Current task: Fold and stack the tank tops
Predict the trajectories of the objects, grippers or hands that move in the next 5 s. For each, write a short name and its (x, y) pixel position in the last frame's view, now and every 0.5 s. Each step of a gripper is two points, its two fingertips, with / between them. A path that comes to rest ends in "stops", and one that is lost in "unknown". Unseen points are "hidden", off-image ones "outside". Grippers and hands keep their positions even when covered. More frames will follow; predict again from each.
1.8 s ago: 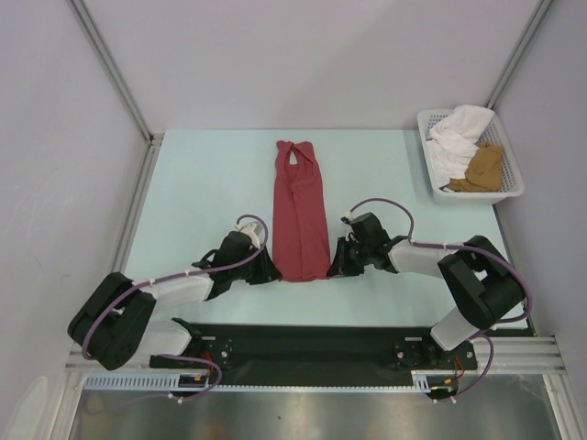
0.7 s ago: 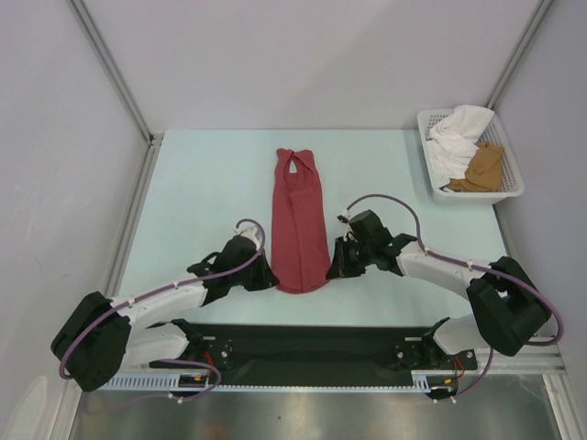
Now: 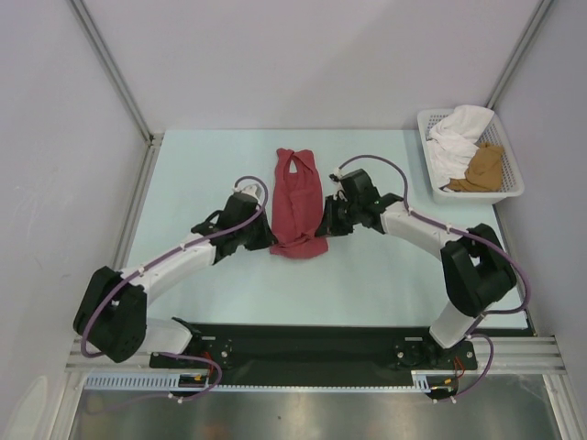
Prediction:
red tank top: (298, 208) (297, 199) (297, 197) (297, 196) (298, 197) (298, 197) (298, 197) (298, 197) (298, 199) (299, 213) (305, 235)
robot's left gripper: (275, 241)/(275, 241) (275, 203)/(275, 203) (273, 198)/(273, 198) (272, 193)/(272, 193) (251, 197)/(277, 190) (263, 234)/(285, 233) (269, 233)/(282, 234) (273, 230)/(279, 230) (276, 228)/(276, 228) (270, 243)/(270, 243) (269, 272)/(284, 274)
robot's right gripper: (317, 235)/(317, 235) (313, 195)/(313, 195) (321, 192)/(321, 192) (317, 186)/(318, 186) (322, 200)/(336, 204) (317, 228)/(330, 229) (318, 232)/(324, 231) (321, 231)/(321, 231) (322, 231)/(322, 231) (332, 242)/(332, 242) (340, 270)/(340, 270)

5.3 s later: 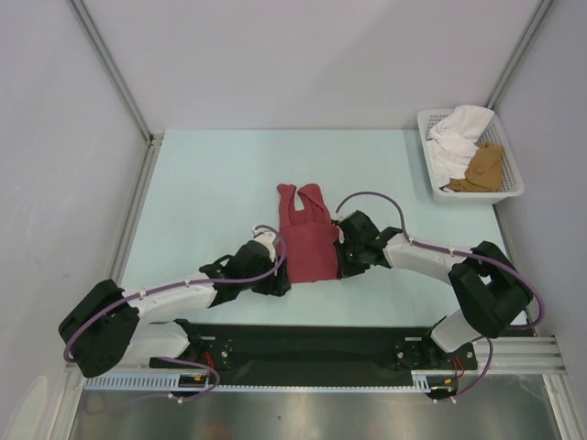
red tank top: (309, 240) (310, 242) (314, 251) (312, 243) (311, 232) (310, 226) (310, 224) stops
robot's left gripper: (271, 281)/(290, 285) (285, 280)/(286, 280) (287, 289)/(287, 289) (289, 279)/(289, 279) (283, 241)/(283, 241) (285, 211)/(285, 211) (273, 204)/(287, 202) (278, 197)/(291, 196) (280, 215)/(289, 214) (263, 206)/(284, 204) (286, 233)/(302, 233)
robot's right gripper: (340, 276)/(340, 276) (340, 278)/(340, 278) (344, 286)/(344, 286) (343, 267)/(343, 267) (340, 234)/(340, 234) (336, 208)/(336, 208) (338, 198)/(344, 200) (331, 195)/(337, 196) (328, 213)/(328, 213) (339, 204)/(343, 206) (324, 234)/(326, 235)

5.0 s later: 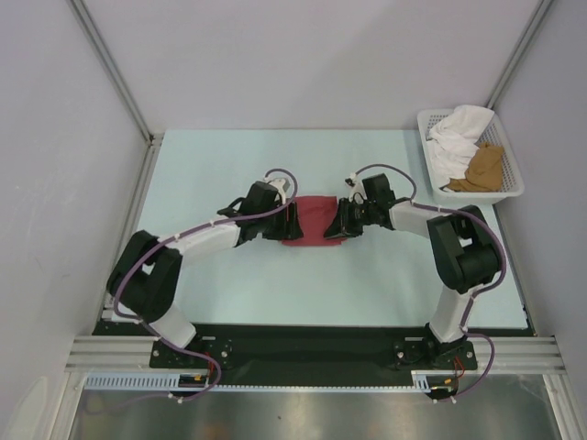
robot's left gripper: (286, 234)/(302, 235) (262, 240)/(280, 238) (257, 239)/(281, 237) (269, 235)/(281, 234) (281, 239)/(289, 239) (281, 241)/(281, 241) (284, 251)/(287, 251) (279, 238)/(292, 238) (281, 228)/(292, 228) (276, 219)/(291, 218) (281, 208)/(297, 206)
robot's right gripper: (325, 236)/(327, 236) (345, 237)/(347, 238) (338, 232)/(348, 234) (339, 240)/(339, 240) (343, 242)/(343, 242) (349, 241)/(349, 241) (351, 249)/(354, 250) (347, 234)/(354, 235) (346, 236)/(346, 236) (351, 243)/(360, 244) (346, 243)/(347, 243)

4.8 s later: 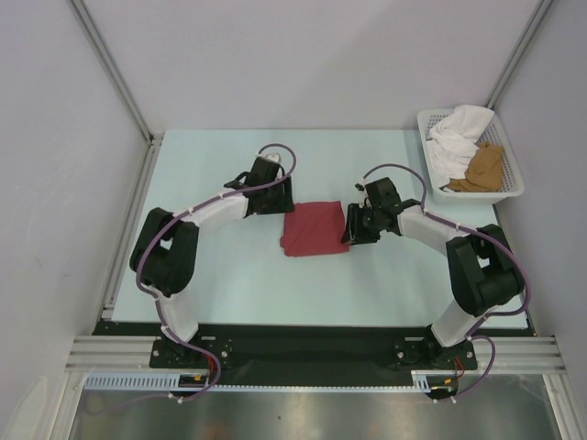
red tank top: (316, 229) (316, 229) (316, 228) (316, 228) (316, 228) (316, 228) (316, 228) (316, 228) (316, 229) (304, 233) (279, 241)
robot's left gripper: (276, 210)/(293, 209) (286, 213)/(295, 212) (285, 207)/(287, 206) (277, 206)/(294, 204) (299, 220)/(299, 220) (301, 238)/(301, 238) (298, 224)/(298, 224) (307, 204)/(307, 204) (294, 202)/(299, 201) (260, 208)/(281, 205) (245, 217)/(268, 216)
robot's right gripper: (343, 241)/(352, 242) (349, 247)/(349, 247) (354, 251)/(354, 251) (351, 240)/(355, 240) (315, 205)/(315, 205) (308, 210)/(308, 210) (313, 209)/(313, 209) (315, 247)/(315, 247) (317, 241)/(320, 244) (339, 217)/(359, 222) (335, 220)/(353, 223)

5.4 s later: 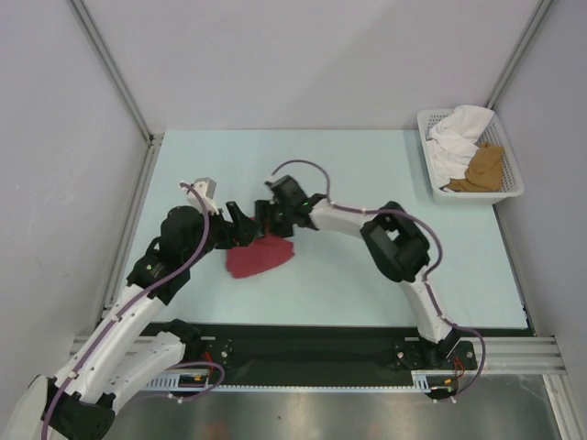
red tank top: (257, 248) (206, 274) stops
robot's left gripper: (235, 224)/(259, 223) (220, 229)/(247, 226) (244, 242)/(272, 241) (248, 242)/(275, 244) (251, 236)/(278, 242) (255, 237)/(281, 244) stops
robot's right gripper: (253, 239)/(270, 239) (243, 249)/(262, 249) (327, 230)/(352, 229) (373, 241)/(402, 244) (389, 225)/(419, 233) (449, 158)/(469, 182) (463, 118)/(474, 143) (454, 147)/(454, 149) (451, 120)/(463, 140) (484, 115)/(498, 133) (473, 145)/(487, 161)

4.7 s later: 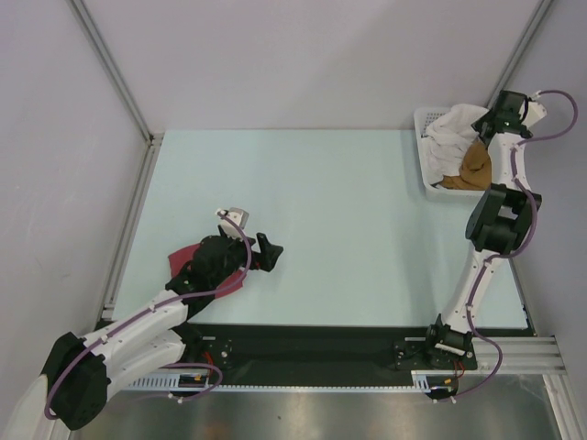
brown tank top: (474, 168) (473, 169) (472, 170) (438, 120) (377, 172) (330, 213) (331, 225) stops
robot's left gripper: (256, 240)/(281, 247) (257, 241)/(282, 248) (258, 241)/(283, 248) (259, 241)/(284, 248) (248, 233)/(275, 239) (231, 231)/(260, 233) (237, 237)/(265, 240) (246, 240)/(273, 245) (239, 238)/(268, 241) stops
robot's right gripper: (482, 130)/(497, 149) (472, 151)/(483, 163) (478, 153)/(478, 153) (464, 71)/(464, 71) (400, 67)/(400, 67) (350, 129)/(350, 129) (342, 147)/(354, 154) (315, 269)/(336, 265) (287, 281)/(301, 273) (289, 289)/(299, 283) (294, 288)/(303, 284)

